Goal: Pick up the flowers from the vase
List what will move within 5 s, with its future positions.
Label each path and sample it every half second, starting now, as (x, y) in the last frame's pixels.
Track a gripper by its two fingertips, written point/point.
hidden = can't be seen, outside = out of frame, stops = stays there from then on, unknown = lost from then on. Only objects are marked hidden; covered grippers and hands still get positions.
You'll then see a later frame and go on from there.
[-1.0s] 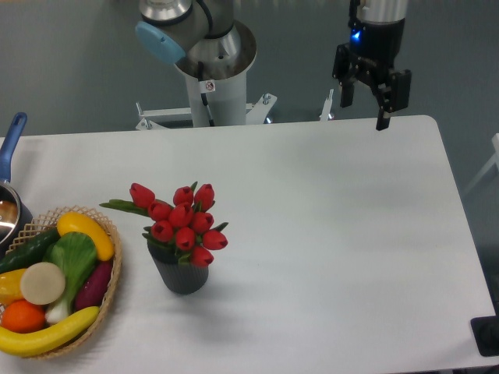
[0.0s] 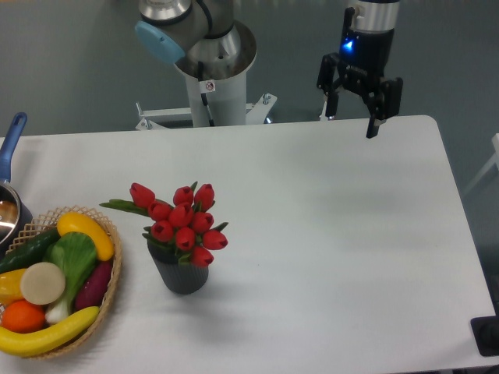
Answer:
red tulip bouquet: (179, 229) (179, 229) (179, 229) (179, 229) (179, 229) (179, 229) (179, 229) (179, 229) (179, 229) (179, 227) (175, 216)
gripper: (370, 135)/(331, 116) (341, 158)/(298, 138) (296, 184)/(260, 158) (247, 214)/(215, 181) (227, 224)/(195, 188) (210, 237)/(181, 200) (198, 246)/(171, 208) (188, 255)/(163, 215) (181, 254)/(163, 225) (180, 249)/(169, 231) (177, 241)/(165, 224)

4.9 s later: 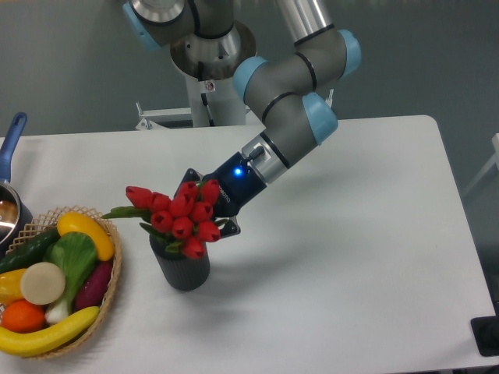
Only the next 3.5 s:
red tulip bouquet: (176, 221) (169, 199) (171, 180) (188, 161) (211, 144) (270, 135) (334, 138) (360, 151)
gripper: (178, 244)/(167, 228) (171, 225)/(157, 207) (174, 210)/(157, 192) (181, 193)/(162, 175) (216, 178)/(195, 162) (255, 166)/(231, 151) (340, 170)/(314, 158) (355, 189)/(330, 177)

